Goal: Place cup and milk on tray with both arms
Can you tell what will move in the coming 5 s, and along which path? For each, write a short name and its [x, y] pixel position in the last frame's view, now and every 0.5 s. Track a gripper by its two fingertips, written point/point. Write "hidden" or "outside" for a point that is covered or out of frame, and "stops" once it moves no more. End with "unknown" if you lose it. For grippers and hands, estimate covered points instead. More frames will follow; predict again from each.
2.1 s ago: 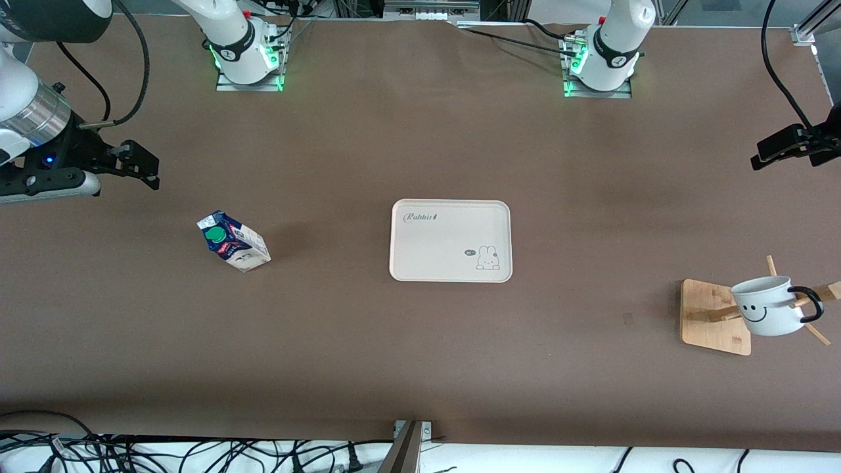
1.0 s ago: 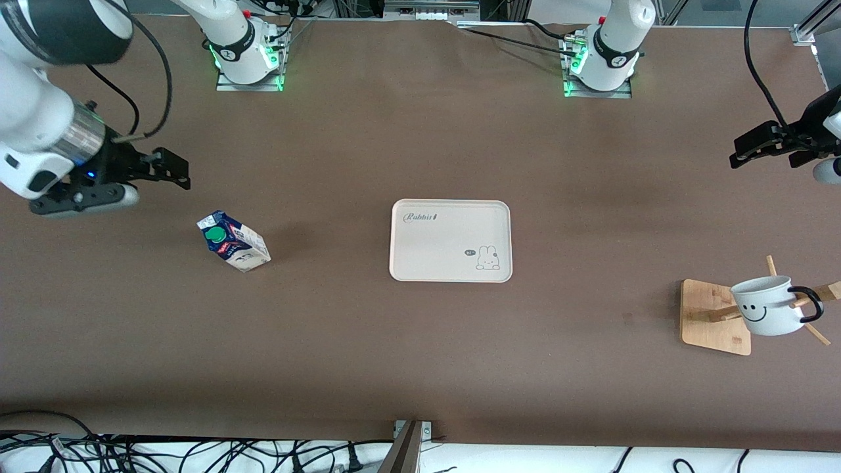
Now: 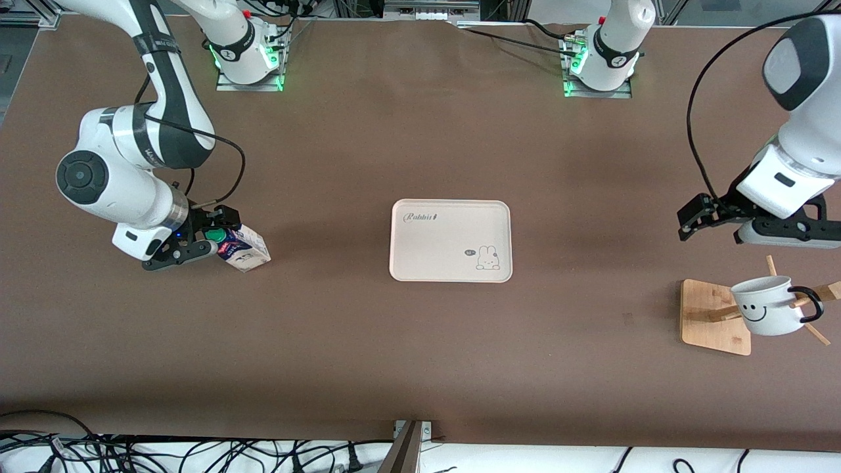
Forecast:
blue and white milk carton: [235, 242] [244, 243] [279, 237] [371, 218] [411, 219] stops
robot's left gripper: [681, 238]/[732, 241] [691, 272]/[741, 273] [717, 262]/[762, 259] [726, 261]/[765, 255] [733, 262]/[767, 253] [740, 269]/[768, 257] [741, 274]/[763, 259] [739, 284]/[763, 267] [734, 305]/[757, 288] [736, 314]/[759, 297] [741, 319]/[765, 303]
robot's right gripper: [195, 238]/[233, 227] [208, 238]/[230, 232] [248, 228]/[265, 225] [369, 199]/[386, 199] [398, 209]/[414, 210] [392, 213]/[415, 215] [367, 210]/[409, 214] [267, 192]/[314, 197] [153, 160]/[202, 159] [107, 148]/[157, 144] [107, 151]/[158, 146]

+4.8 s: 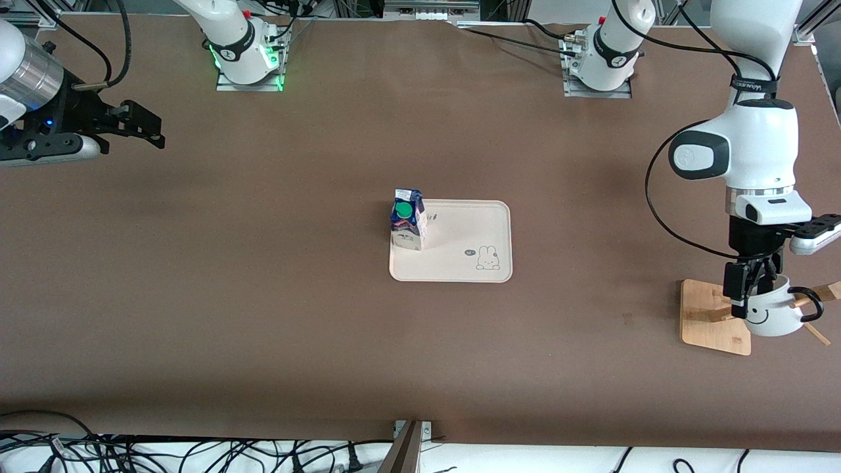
white smiley mug: [773, 307] [774, 309] [778, 314] [782, 318] [783, 322] [777, 320] [764, 317] [748, 310] [687, 291] [633, 271] [618, 255]
robot's left gripper: [740, 318]/[764, 301] [742, 320]/[764, 303] [743, 320]/[761, 301] [749, 321]/[760, 310] [754, 317]/[755, 316] [745, 316]/[747, 315] [731, 310]/[732, 308] [729, 303]/[730, 301] [653, 275]/[655, 275] [612, 254]/[614, 254] [597, 234]/[599, 235]

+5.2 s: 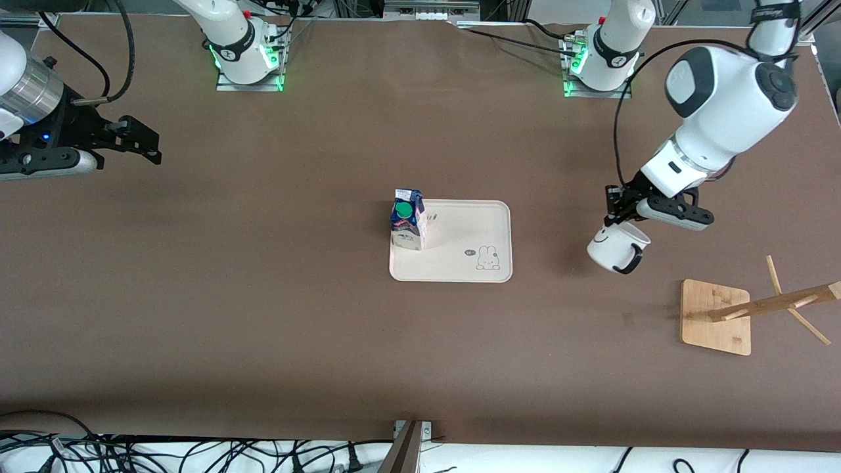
white smiley mug: [618, 248] [629, 229] [608, 232] [569, 234] [544, 228] [520, 220] [500, 220] [495, 223] [490, 229] stops
robot's left gripper: [607, 224]/[609, 225] [625, 203]/[628, 203] [606, 208]/[609, 209] [568, 209]/[570, 210] [528, 214]/[531, 215] [502, 204]/[504, 205] [480, 209]/[483, 210] [475, 212]/[477, 213] [469, 217]/[471, 217] [459, 218]/[481, 221] [476, 220]/[518, 223]

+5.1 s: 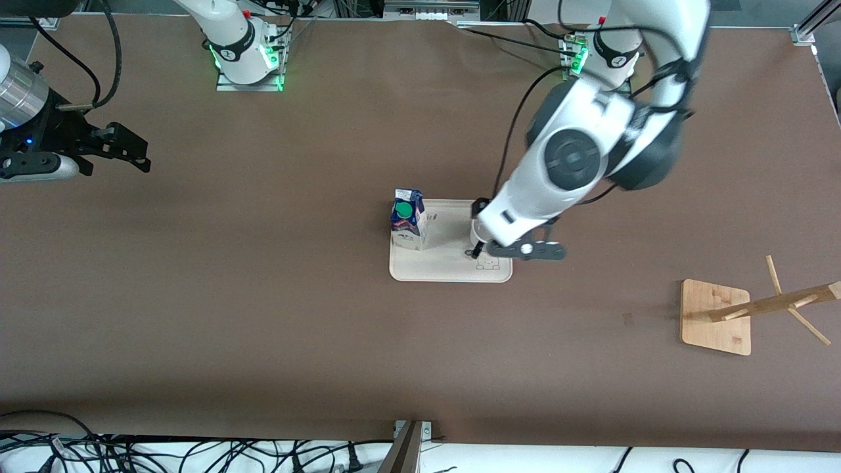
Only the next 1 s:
robot's left gripper: [486, 217]/[529, 220] [654, 198]/[705, 198] [706, 193]/[757, 190]

